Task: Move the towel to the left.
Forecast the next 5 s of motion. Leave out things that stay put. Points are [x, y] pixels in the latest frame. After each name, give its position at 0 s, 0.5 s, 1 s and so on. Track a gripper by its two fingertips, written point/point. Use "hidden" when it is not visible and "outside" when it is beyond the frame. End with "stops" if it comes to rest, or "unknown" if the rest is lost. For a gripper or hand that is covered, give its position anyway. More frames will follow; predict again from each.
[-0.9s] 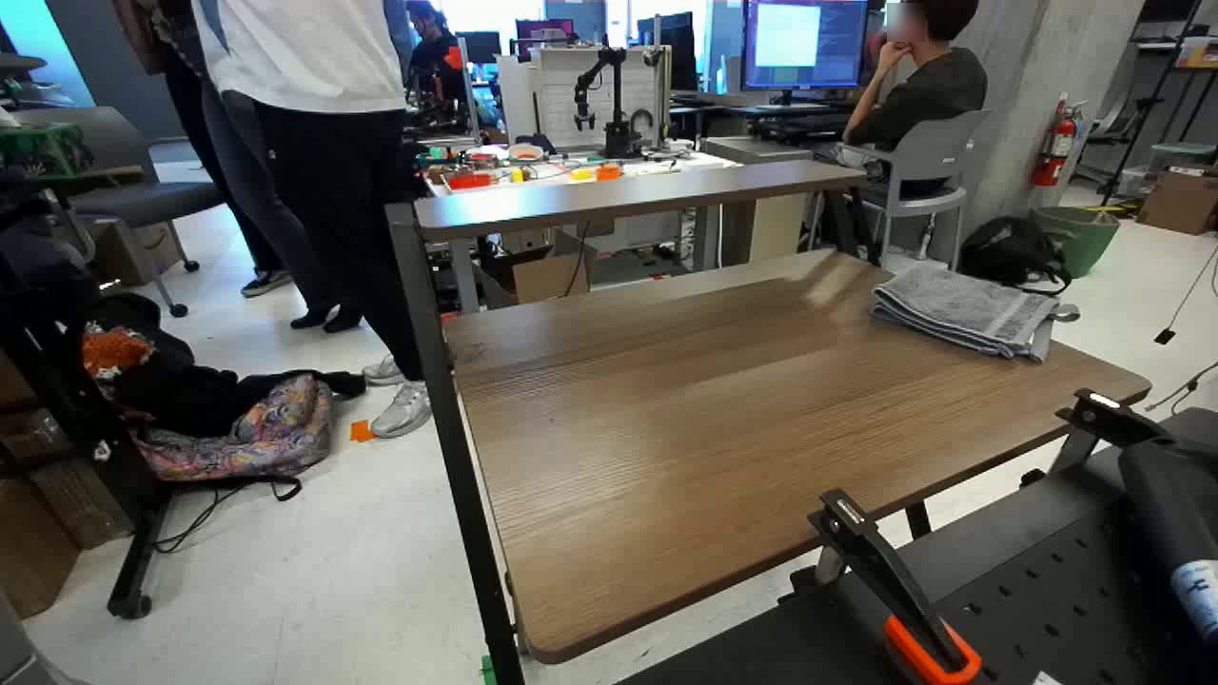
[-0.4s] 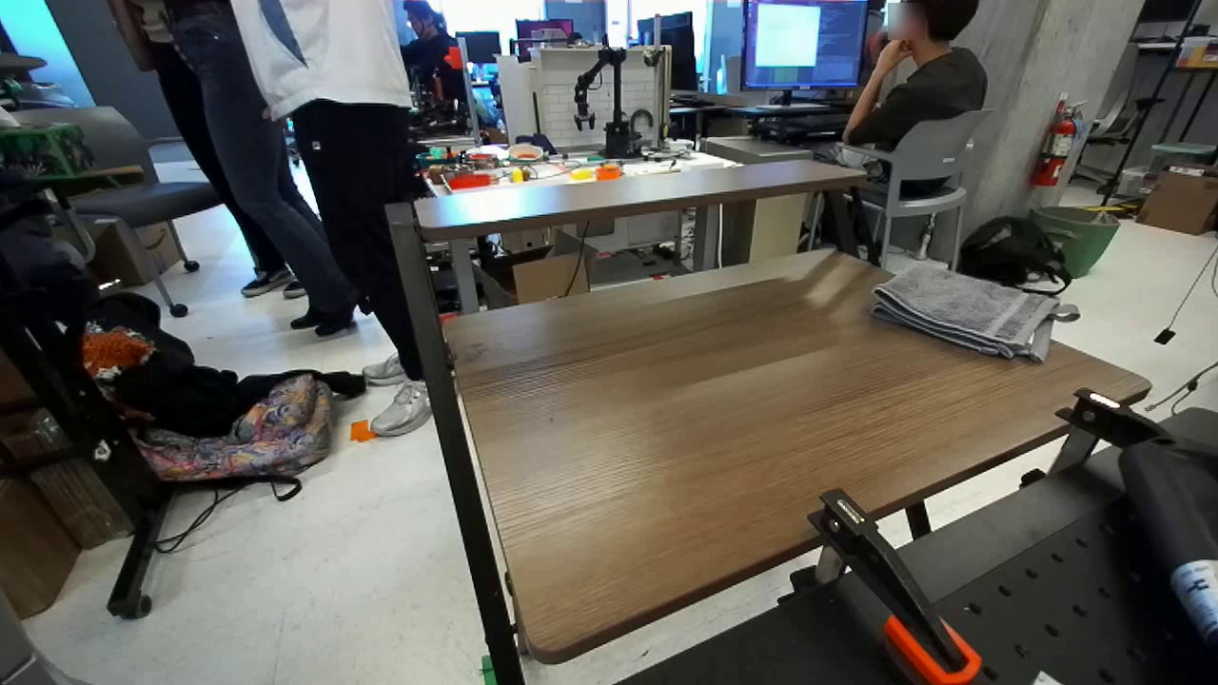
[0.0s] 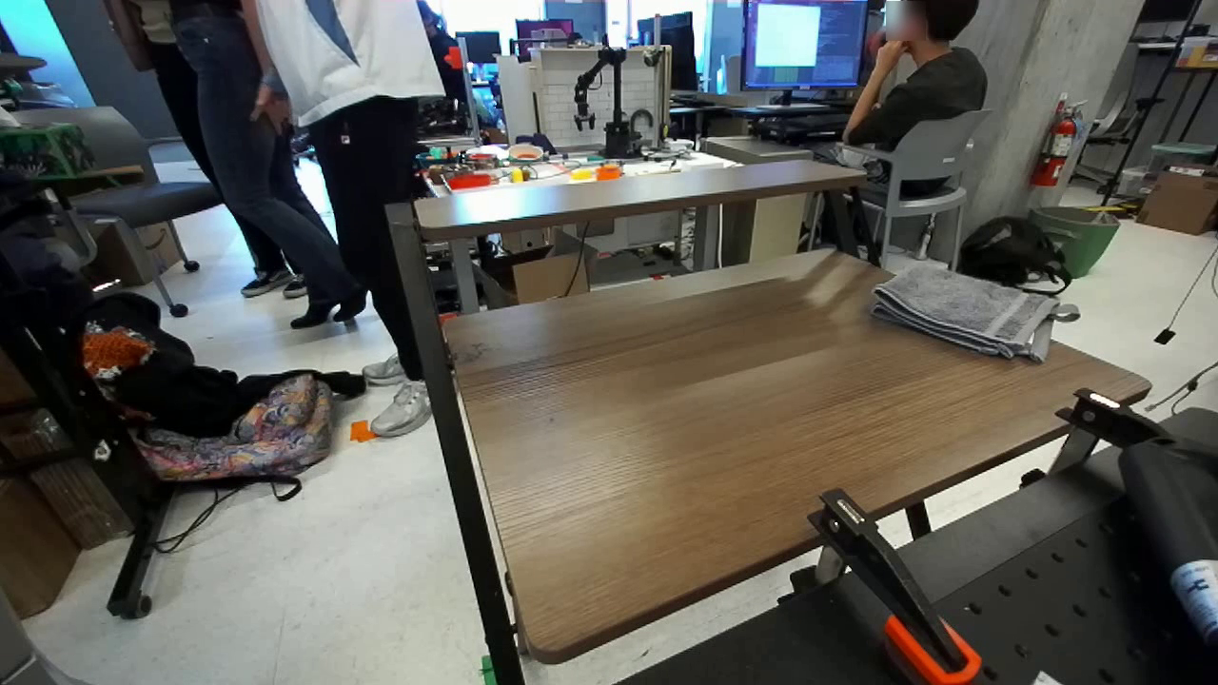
folded grey towel: [967, 310] [967, 310] [967, 310] [967, 310] [967, 310] [967, 310] [967, 310] [966, 310] [946, 315] [878, 325] [784, 342]
gripper: outside outside outside outside [1011, 89]/[926, 110] [1059, 153]/[975, 172] [1089, 233]/[1007, 251] [1068, 289]/[989, 304] [1007, 317]/[932, 328] [933, 334]/[861, 343] [836, 360]/[764, 371]

